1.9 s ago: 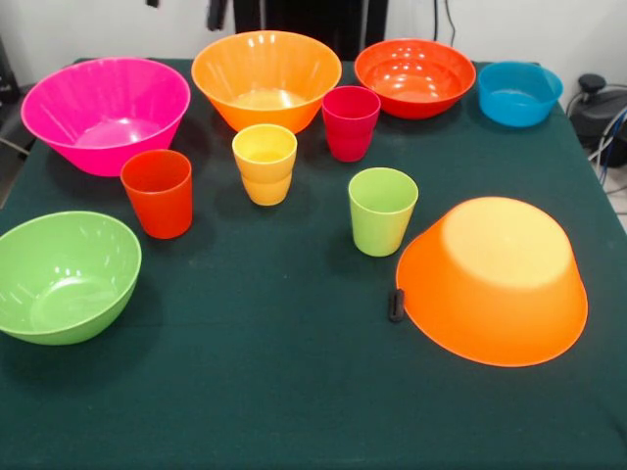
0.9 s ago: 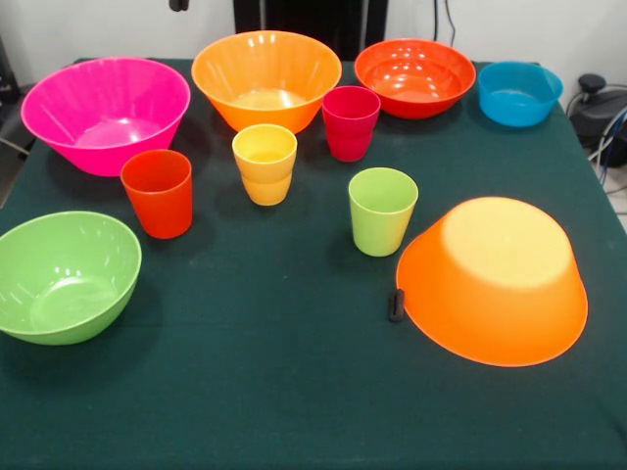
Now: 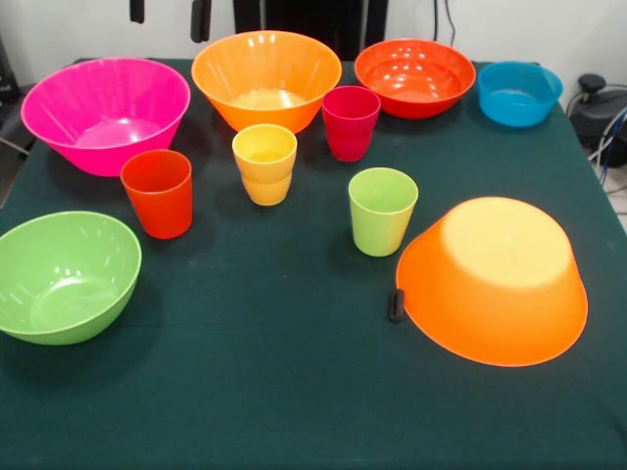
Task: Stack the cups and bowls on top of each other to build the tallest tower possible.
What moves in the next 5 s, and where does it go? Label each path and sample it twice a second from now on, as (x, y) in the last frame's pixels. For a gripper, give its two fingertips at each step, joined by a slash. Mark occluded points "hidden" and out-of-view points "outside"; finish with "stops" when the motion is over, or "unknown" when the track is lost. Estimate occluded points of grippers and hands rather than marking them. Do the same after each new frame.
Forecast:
gripper: (196, 38)/(153, 26) (203, 41)/(158, 30) (206, 56)/(162, 45) (217, 95)/(175, 85) (226, 115)/(186, 106) (226, 118)/(186, 109) (221, 121)/(181, 113) (222, 123)/(182, 115) (228, 133)/(189, 125) (233, 139)/(195, 131) (233, 139)/(195, 131)

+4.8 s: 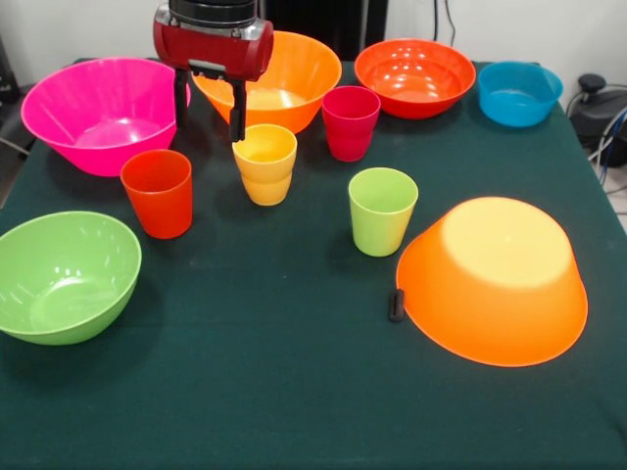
gripper: (233, 139)/(195, 131) (230, 136)/(192, 128) (217, 121)/(177, 112) (212, 115)/(171, 105) (202, 113)/(161, 103) (179, 109)/(138, 99) (169, 108)/(129, 97) (168, 108)/(128, 97) (172, 105)/(133, 94) (183, 95)/(146, 84) (188, 92)/(151, 81)

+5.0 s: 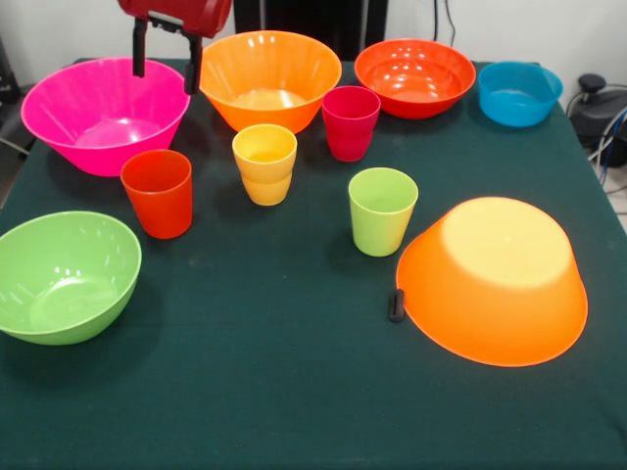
gripper: (188, 92)/(151, 81) (196, 100)/(161, 89) (207, 109)/(173, 100) (212, 113)/(178, 104) (211, 113)/(177, 104) (207, 114)/(173, 105) (206, 130)/(173, 121) (196, 139)/(189, 137) (191, 138)/(191, 138) (200, 141)/(182, 136) (207, 143)/(174, 134)

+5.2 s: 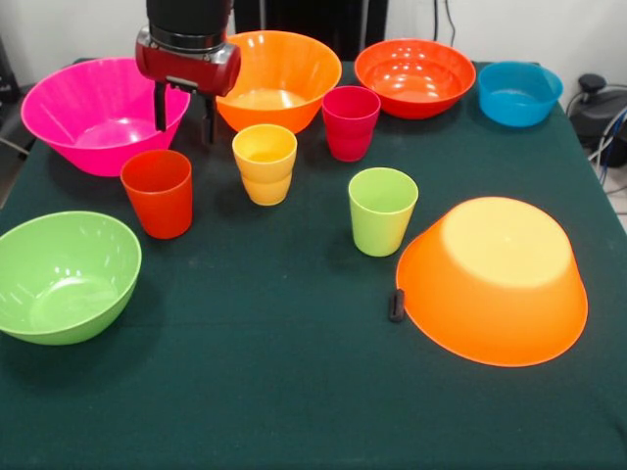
gripper: (205, 142)/(172, 134) (191, 138)/(158, 129) (169, 128)/(135, 118) (169, 127)/(135, 116) (168, 124)/(134, 113) (156, 118)/(123, 106) (148, 117)/(115, 104) (155, 129)/(122, 117) (178, 142)/(147, 130) (186, 137)/(156, 126) (178, 132)/(148, 120)

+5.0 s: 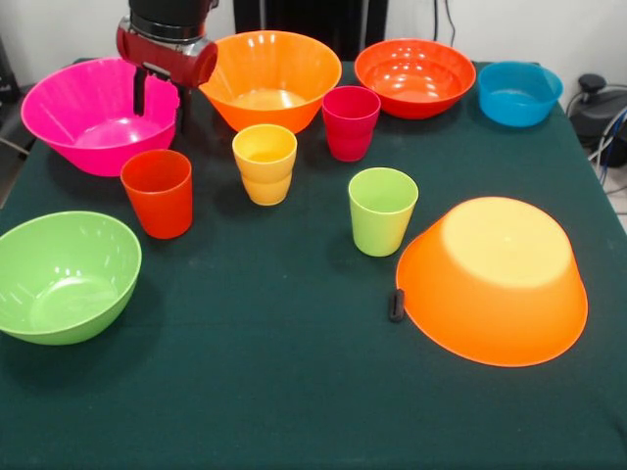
gripper: (178, 131)/(149, 119) (196, 129)/(168, 117) (205, 126)/(178, 114) (207, 128)/(180, 116) (206, 128)/(179, 116) (196, 126)/(170, 114) (191, 125)/(165, 113) (200, 131)/(174, 118) (203, 135)/(178, 123) (200, 134)/(175, 122) (198, 134)/(174, 122)

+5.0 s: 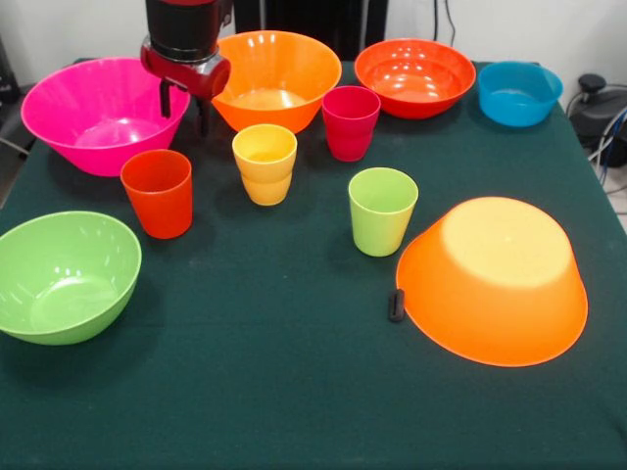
pink bowl: (106, 117) (106, 117) (106, 117) (106, 117) (106, 117) (104, 116) (100, 116) (93, 112) (90, 110) (88, 110) (97, 117)
gripper: (199, 134)/(174, 122) (195, 135)/(170, 123) (179, 145)/(154, 132) (176, 153)/(151, 140) (176, 153)/(151, 141) (168, 151)/(143, 138) (158, 143)/(132, 130) (157, 134)/(136, 123) (151, 125)/(151, 125) (148, 120)/(148, 120) (139, 86)/(139, 86)

